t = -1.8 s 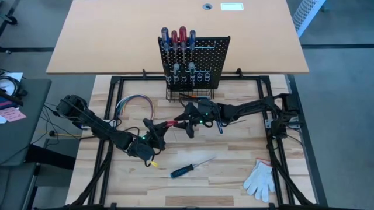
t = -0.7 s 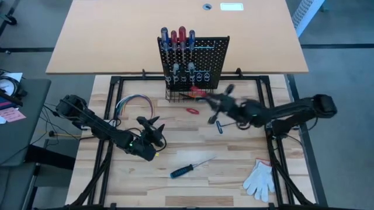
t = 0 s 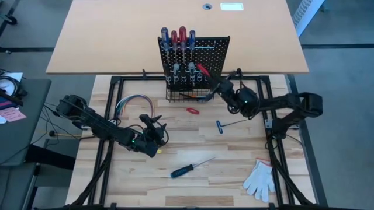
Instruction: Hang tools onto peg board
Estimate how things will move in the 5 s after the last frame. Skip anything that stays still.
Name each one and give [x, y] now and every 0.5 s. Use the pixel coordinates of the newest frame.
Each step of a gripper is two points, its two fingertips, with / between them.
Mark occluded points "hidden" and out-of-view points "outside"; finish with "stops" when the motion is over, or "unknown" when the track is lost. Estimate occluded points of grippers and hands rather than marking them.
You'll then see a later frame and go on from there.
red T-handle hex key: [192, 113] [192, 113] [192, 113] [192, 113] [192, 113] [193, 115] [195, 121] [198, 128] [193, 127] stops
robot's left gripper: [162, 116]/[166, 124] [162, 116]/[166, 124] [162, 116]/[166, 124] [163, 118]/[167, 125] [169, 122]/[172, 131] [184, 121]/[187, 126] [189, 120]/[190, 123] [190, 131]/[190, 132] [188, 127]/[188, 127] [189, 125]/[190, 129] [190, 133]/[190, 134]
robot's right gripper: [206, 73]/[207, 71] [204, 72]/[205, 71] [204, 74]/[207, 71] [203, 81]/[209, 74] [199, 136]/[201, 128] [202, 136]/[207, 129] [205, 137]/[209, 130] [211, 134]/[215, 127] [202, 132]/[205, 126] stops

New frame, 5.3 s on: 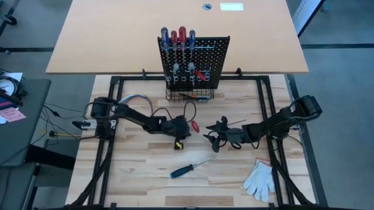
red T-handle hex key: [194, 128] [194, 128] [194, 128] [195, 127] [195, 126] [193, 125] [193, 125] [193, 125] [196, 114] [201, 95] [206, 76]
robot's left gripper: [191, 136]/[191, 136] [190, 128]/[191, 133] [190, 131]/[190, 131] [191, 125]/[191, 125] [191, 127]/[191, 127] [188, 125]/[188, 125] [188, 126]/[188, 126] [188, 126]/[188, 126] [182, 124]/[183, 127] [177, 128]/[178, 133] [177, 128]/[178, 133]
robot's right gripper: [203, 134]/[206, 127] [204, 134]/[206, 127] [203, 137]/[206, 129] [200, 131]/[203, 125] [195, 131]/[196, 125] [193, 132]/[196, 124] [193, 131]/[195, 125] [194, 127]/[195, 125] [199, 122]/[200, 121] [217, 75]/[218, 73] [214, 74]/[215, 72]

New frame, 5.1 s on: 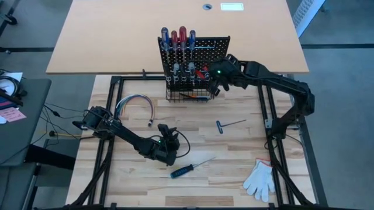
blue T-handle hex key: [227, 125] [227, 125] [227, 125] [227, 125] [227, 125] [220, 128] [209, 134] [206, 137] stops
robot's left gripper: [177, 128]/[178, 133] [177, 128]/[178, 133] [177, 128]/[178, 133] [176, 128]/[177, 133] [176, 129]/[177, 134] [179, 133]/[180, 138] [180, 134]/[181, 139] [181, 134]/[183, 139] [184, 134]/[185, 140] [198, 135]/[198, 135] [198, 135]/[198, 135]
robot's right gripper: [213, 74]/[214, 73] [213, 72]/[214, 70] [212, 72]/[215, 67] [215, 87]/[218, 79] [230, 126]/[231, 118] [223, 130]/[223, 126] [207, 132]/[207, 132] [204, 137]/[204, 135] [209, 141]/[211, 137] [212, 143]/[213, 141] [215, 148]/[215, 146]

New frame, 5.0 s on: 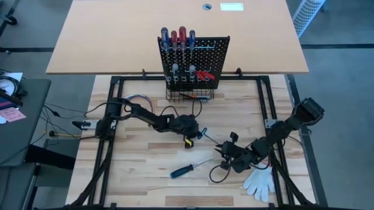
blue T-handle hex key: [209, 138] [209, 138] [208, 139] [211, 130] [209, 105] [202, 74] [200, 55] stops
robot's left gripper: [198, 135]/[198, 135] [197, 135]/[197, 135] [198, 134]/[198, 134] [185, 118]/[185, 118] [175, 129]/[175, 129] stops
robot's right gripper: [215, 148]/[215, 146] [219, 147]/[222, 141] [222, 145]/[222, 145] [224, 139]/[224, 139] [218, 112]/[218, 112] [209, 79]/[209, 79] [203, 69]/[203, 69] [203, 65]/[203, 65] [202, 67]/[202, 67] [198, 71]/[201, 69] [197, 79]/[202, 73]

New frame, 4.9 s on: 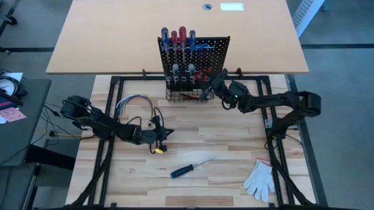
blue and black screwdriver: [188, 169] [188, 169] [188, 169] [188, 168] [187, 167] [187, 167] [197, 145] [214, 126] [216, 120] [216, 122] [217, 126]
robot's left gripper: [174, 130]/[174, 130] [174, 130]/[174, 130] [174, 130]/[174, 130] [172, 131]/[172, 131] [172, 131]/[172, 131] [172, 130]/[172, 130] [172, 132]/[172, 132] [180, 135]/[180, 135] [186, 132]/[186, 136] [207, 132]/[206, 140] [215, 125]/[215, 134]
robot's right gripper: [196, 77]/[202, 71] [201, 106]/[204, 98] [199, 158]/[198, 150] [186, 171]/[184, 163] [186, 173]/[182, 163] [188, 171]/[185, 165] [195, 146]/[195, 141] [213, 130]/[213, 124] [213, 123]/[213, 117] [214, 125]/[213, 119] [213, 131]/[213, 124]

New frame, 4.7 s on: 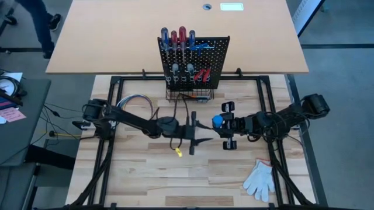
blue and black screwdriver: [217, 122] [217, 129] [219, 135] [220, 141] [221, 144] [214, 157] [217, 173] [232, 187] [247, 200] hidden hidden
white work glove: [260, 180] [260, 180] [260, 180] [260, 180] [260, 180] [260, 180] [260, 180] [260, 180] [260, 180] [260, 177] [255, 161]
robot's left gripper: [213, 129]/[213, 138] [215, 129]/[215, 137] [217, 132]/[216, 137] [217, 131]/[216, 138] [217, 138]/[217, 138] [217, 138]/[217, 138] [200, 121]/[200, 121] [166, 120]/[166, 120] [172, 126]/[172, 126] [174, 131]/[174, 131] [174, 133]/[174, 133]
robot's right gripper: [214, 126]/[213, 119] [214, 132]/[213, 125] [216, 139]/[215, 132] [216, 144]/[214, 137] [218, 147]/[217, 140] [218, 146]/[215, 132] [208, 120]/[208, 120] [222, 148]/[223, 139] [228, 188]/[229, 180] [225, 191]/[227, 186] [209, 167]/[209, 166]

